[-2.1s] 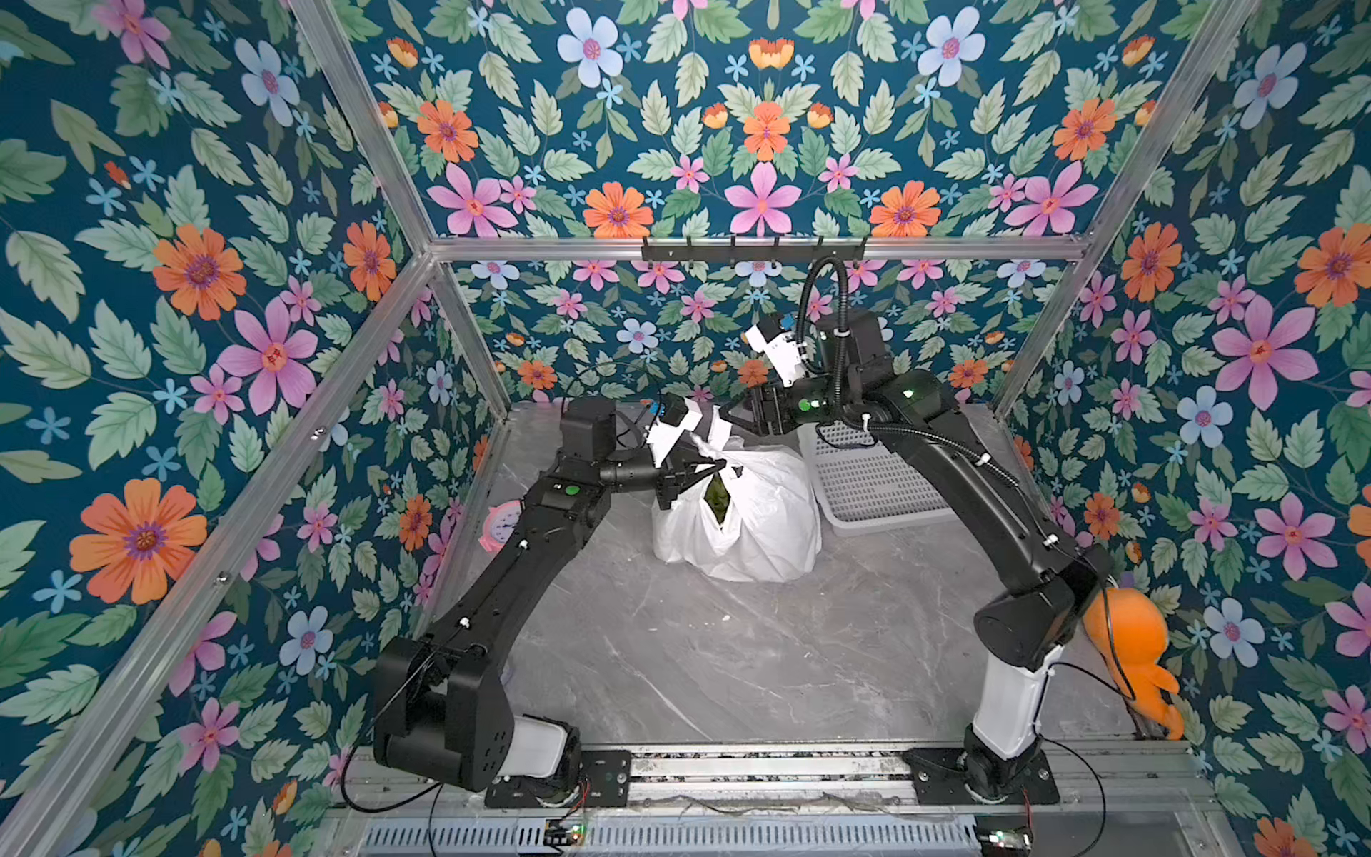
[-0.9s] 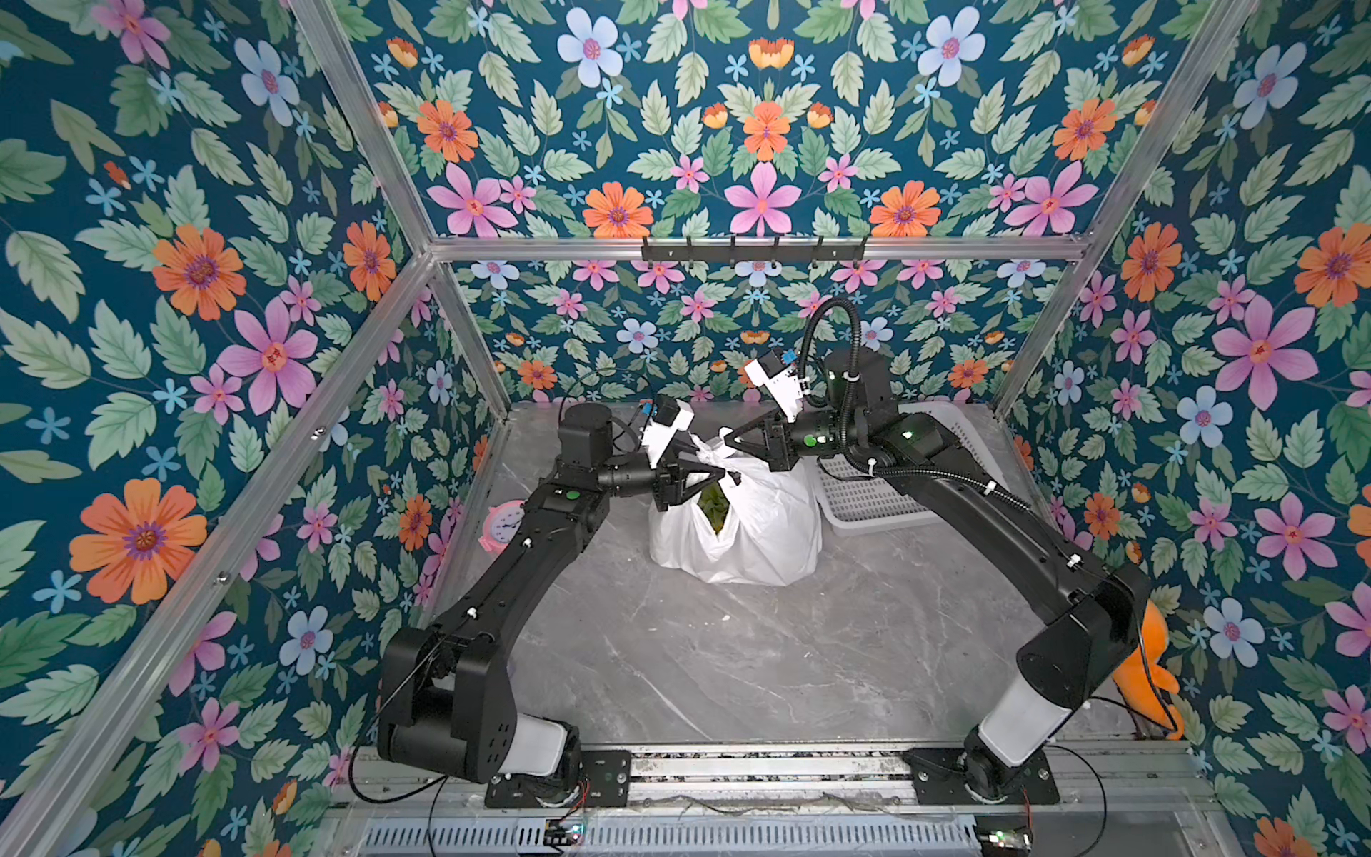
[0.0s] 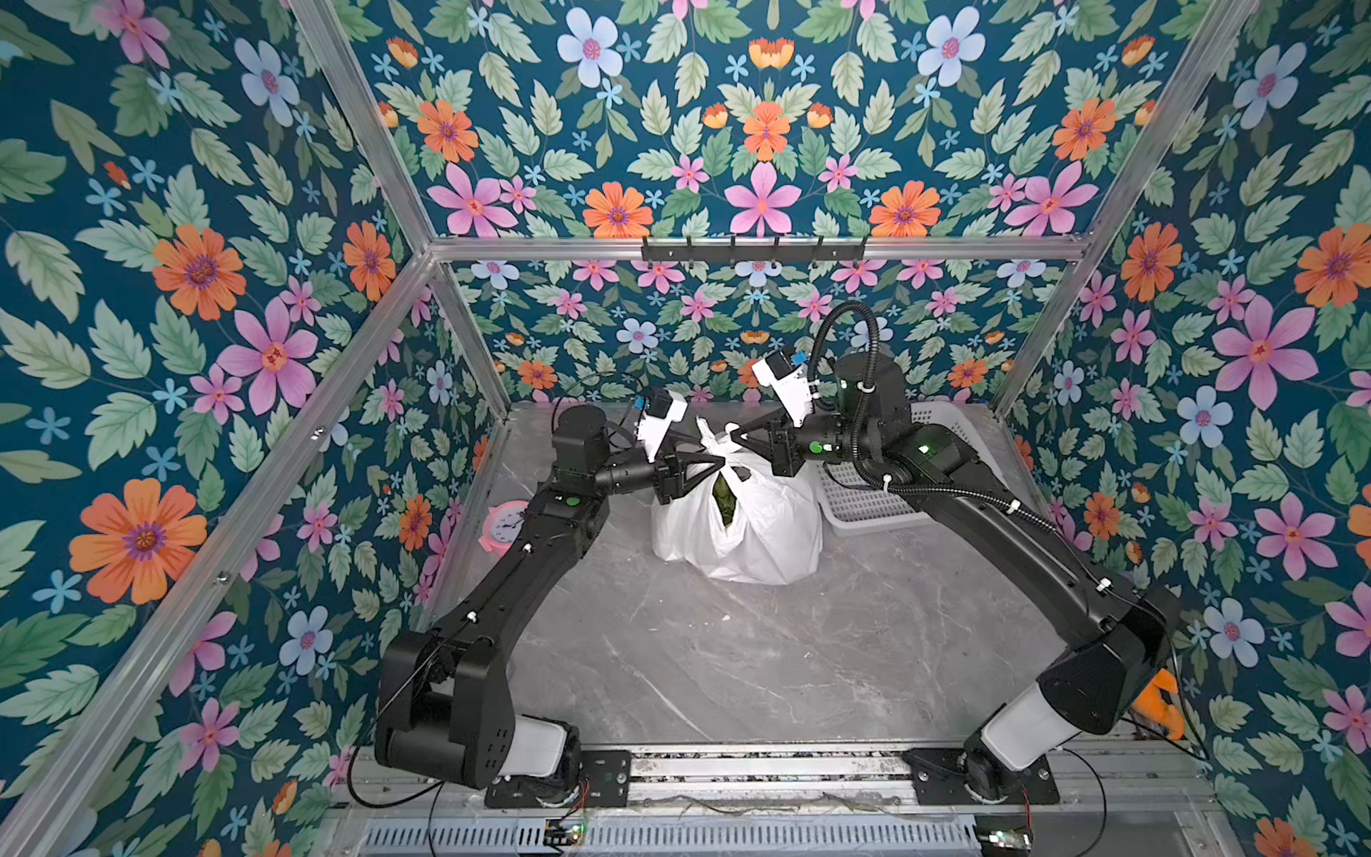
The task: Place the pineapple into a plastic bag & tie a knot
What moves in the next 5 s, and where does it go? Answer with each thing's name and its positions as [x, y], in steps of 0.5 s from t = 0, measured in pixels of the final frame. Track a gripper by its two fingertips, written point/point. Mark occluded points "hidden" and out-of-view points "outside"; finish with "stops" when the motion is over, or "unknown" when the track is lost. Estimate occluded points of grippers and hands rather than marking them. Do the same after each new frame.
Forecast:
robot's right gripper: [732, 435]/[732, 435] [724, 467]/[724, 467] [722, 487]/[722, 486] [715, 491]/[715, 491] [712, 492]/[712, 491] [724, 509]/[743, 463] [718, 495]/[739, 455] [727, 462]/[745, 436] [724, 463]/[745, 426] [727, 468]/[737, 431] [716, 472]/[720, 442]

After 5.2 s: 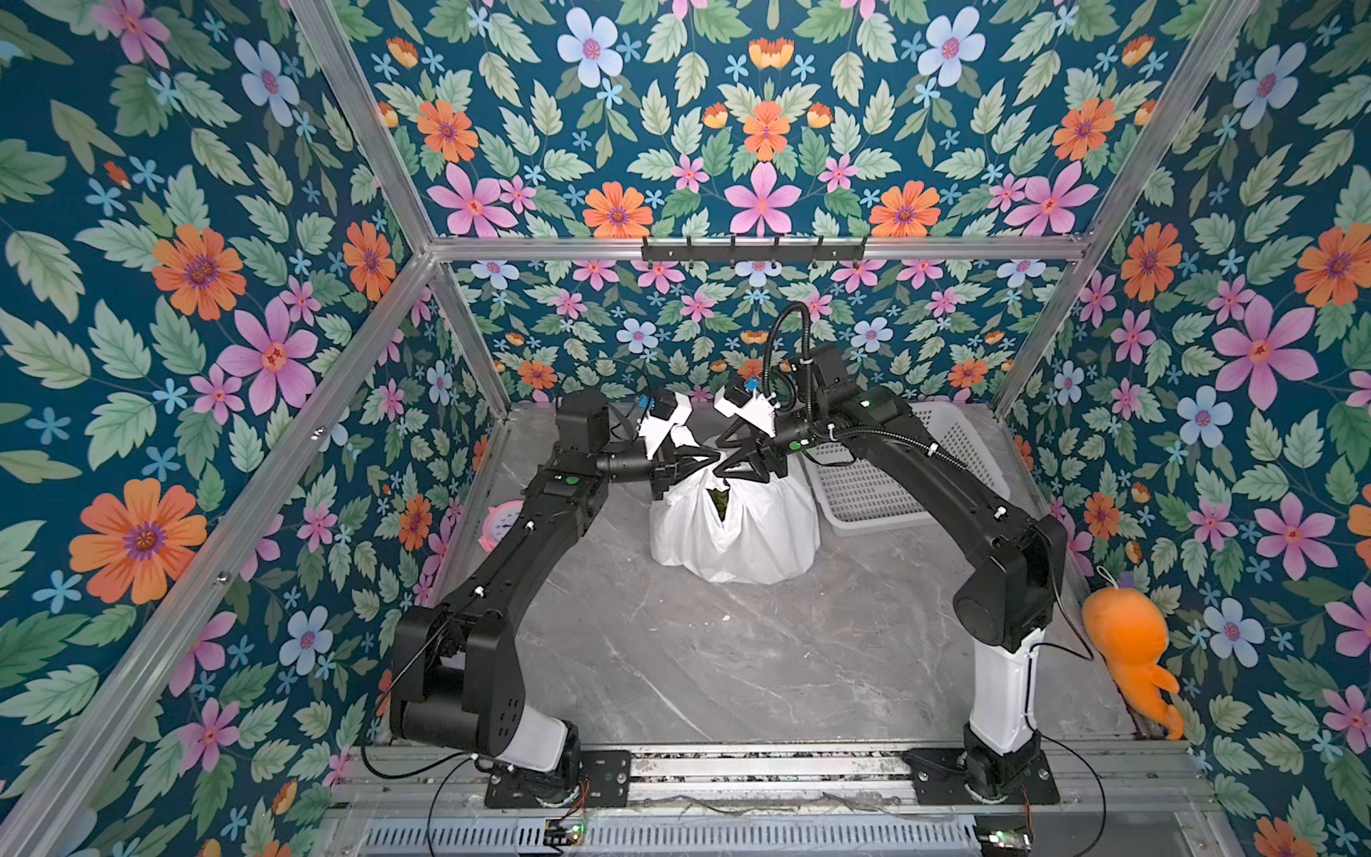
white plastic bag: [735, 512] [735, 514] [735, 514] [732, 510] [724, 501] [718, 498] [714, 494] [713, 494] [717, 498] [719, 508] [718, 512]
robot's left gripper: [720, 454]/[720, 455] [720, 455]/[720, 456] [716, 456]/[717, 456] [711, 447]/[711, 448] [704, 432]/[704, 433] [695, 430]/[696, 430] [665, 427]/[684, 444] [655, 405]/[678, 406] [707, 453]/[722, 466] [712, 463]/[727, 480] [694, 444]/[709, 464]
robot's right gripper: [714, 472]/[717, 446] [712, 475]/[712, 470] [714, 466]/[714, 465] [715, 449]/[715, 448] [704, 426]/[704, 425] [694, 423]/[695, 422] [715, 437]/[716, 437] [711, 428]/[712, 427] [714, 425]/[714, 425] [710, 439]/[710, 439] [702, 445]/[703, 444]

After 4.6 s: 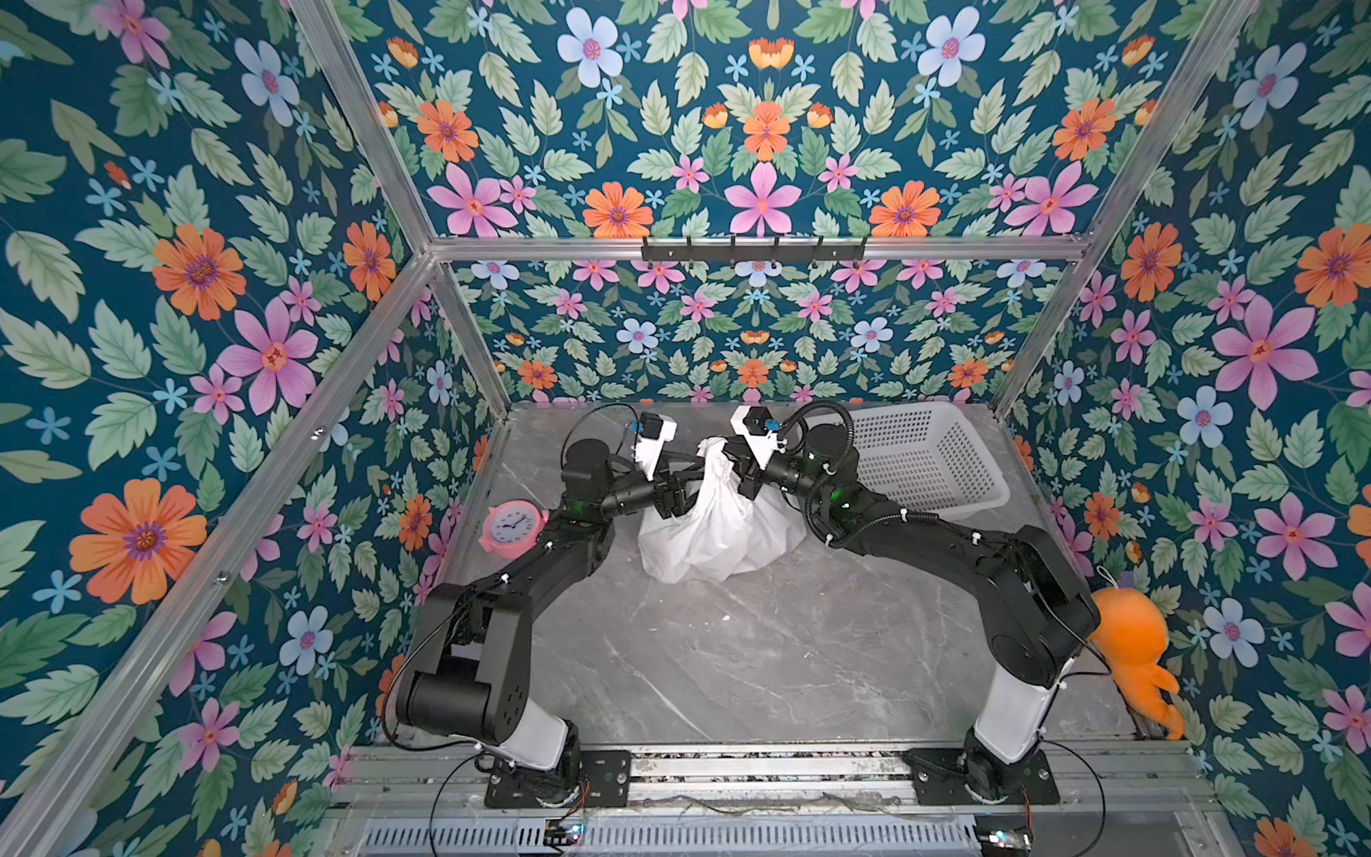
robot's left gripper: [703, 460]/[718, 476] [694, 445]/[708, 463] [696, 446]/[707, 462] [702, 448]/[705, 454] [701, 450]/[702, 452] [695, 445]/[695, 446] [694, 444]/[695, 445] [694, 443]/[695, 445] [688, 447]/[689, 448] [676, 455]/[677, 456] [681, 466]/[682, 467]
robot's right gripper: [708, 442]/[709, 441] [702, 445]/[702, 444] [700, 448]/[701, 448] [700, 450]/[701, 449] [704, 449]/[705, 448] [742, 467]/[762, 444] [712, 456]/[739, 454] [703, 466]/[712, 467] [730, 482]/[731, 482] [748, 492]/[748, 492] [738, 496]/[738, 496]

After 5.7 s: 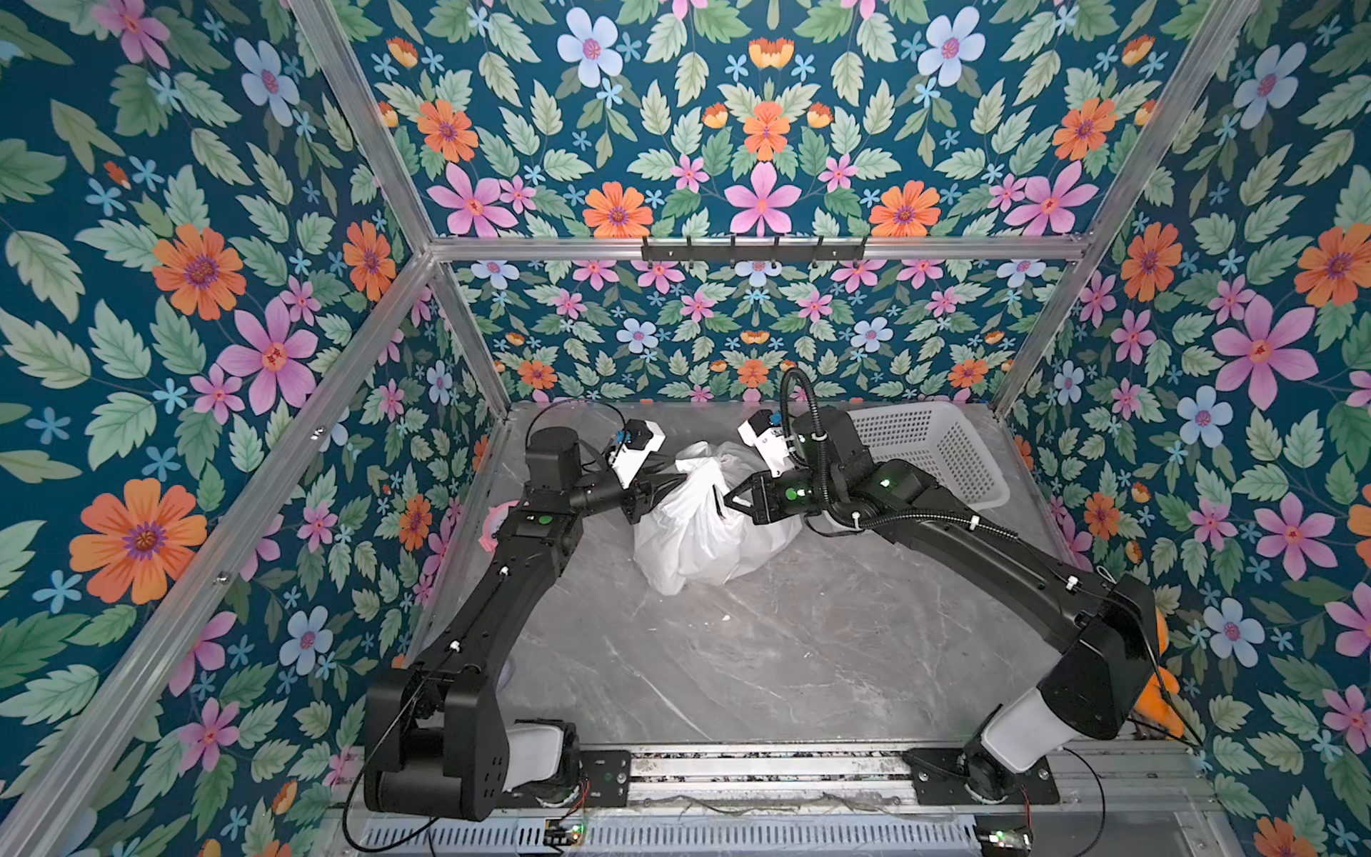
robot's left gripper: [676, 460]/[686, 476] [678, 457]/[686, 468] [684, 466]/[684, 467] [657, 454]/[659, 455] [646, 436]/[669, 438] [680, 462]/[699, 446] [700, 461]/[711, 452] [707, 451]/[708, 450] [669, 459]/[669, 459] [640, 477]/[641, 477] [586, 460]/[629, 441]
robot's right gripper: [725, 501]/[726, 501] [722, 501]/[722, 501] [726, 501]/[726, 501] [751, 503]/[752, 503] [744, 506]/[745, 505] [742, 512]/[743, 512] [742, 514]/[742, 514] [744, 514]/[744, 514] [766, 517]/[767, 517] [785, 525]/[786, 524] [779, 495]/[824, 485]

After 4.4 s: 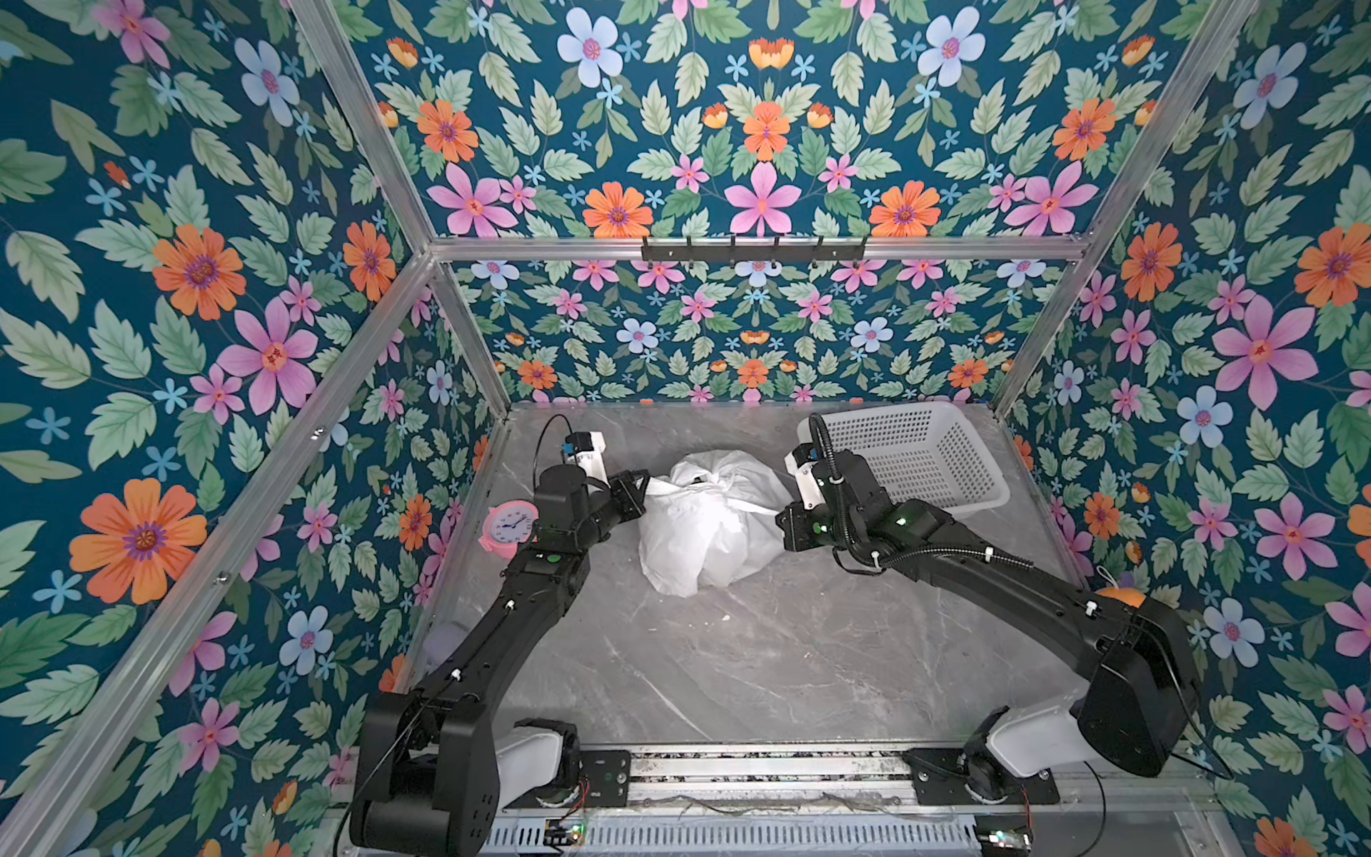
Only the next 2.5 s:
white plastic bag: [713, 521] [713, 519] [714, 504] [711, 488] stops
robot's left gripper: [643, 473]/[643, 472] [606, 460]/[630, 449] [502, 507]/[555, 476] [502, 572]/[556, 547] [528, 538]/[583, 526] [532, 525]/[585, 515]
robot's right gripper: [782, 523]/[783, 523] [782, 511]/[807, 507] [883, 491]/[941, 494] [924, 553]/[982, 563] [915, 532]/[970, 539] [912, 528]/[964, 533]

